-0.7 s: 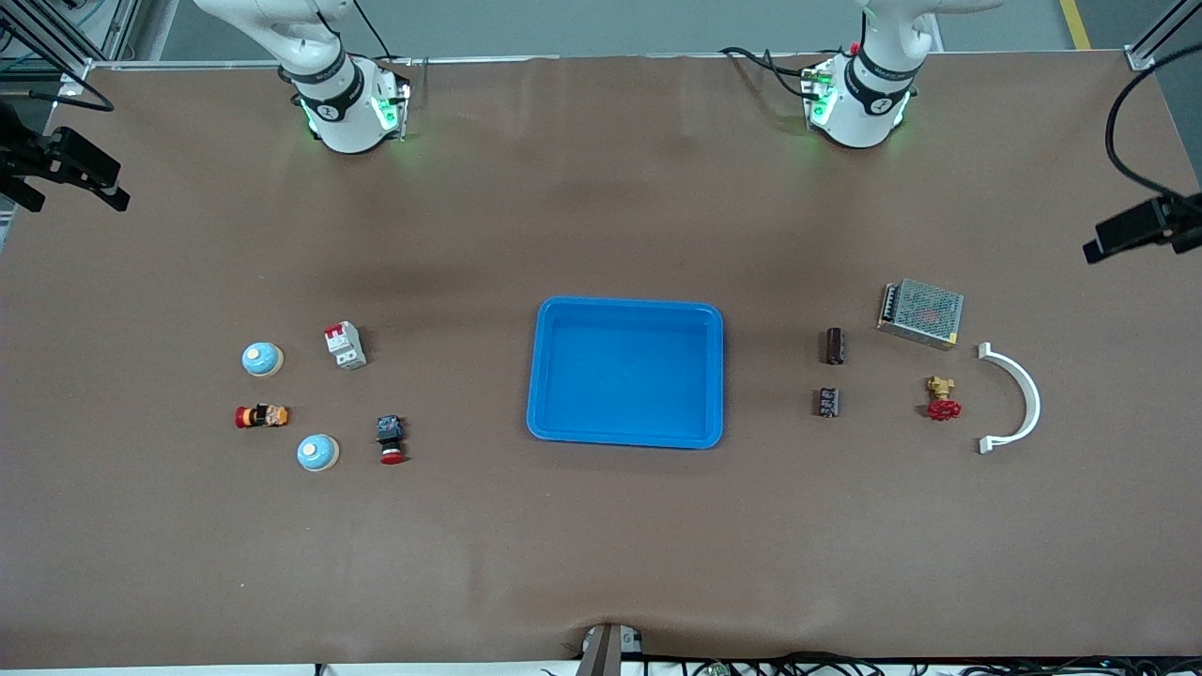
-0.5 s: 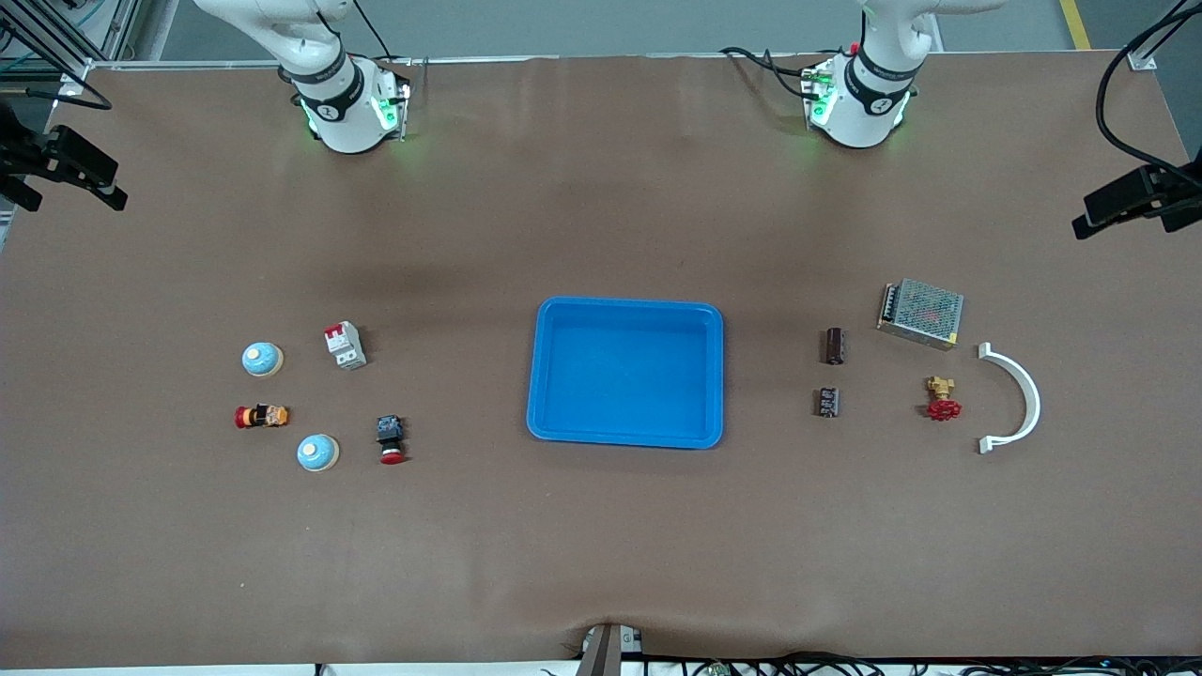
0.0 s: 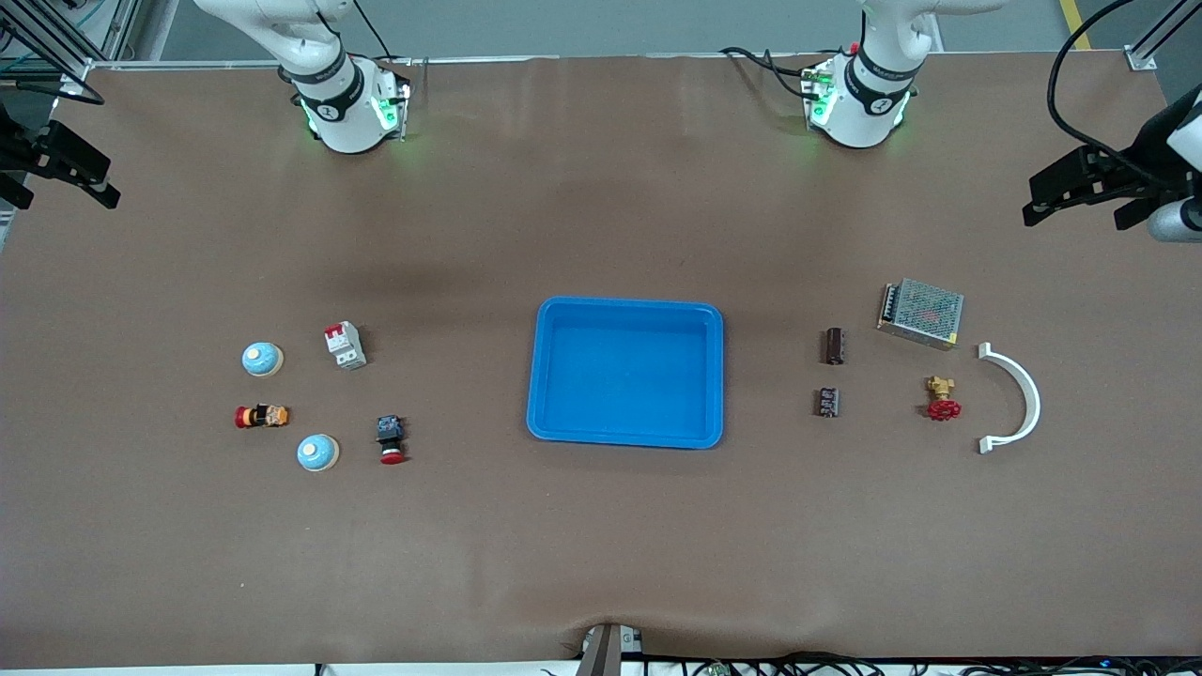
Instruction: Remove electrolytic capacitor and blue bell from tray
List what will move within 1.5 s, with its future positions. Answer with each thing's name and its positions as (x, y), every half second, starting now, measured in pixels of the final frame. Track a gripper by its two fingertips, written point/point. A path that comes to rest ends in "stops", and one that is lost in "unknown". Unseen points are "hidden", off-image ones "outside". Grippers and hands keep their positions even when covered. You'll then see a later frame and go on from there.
robot's left gripper: (1025, 223)/(1109, 226) (1030, 227)/(1117, 236) (1031, 251)/(1119, 262) (1016, 261)/(1101, 273)

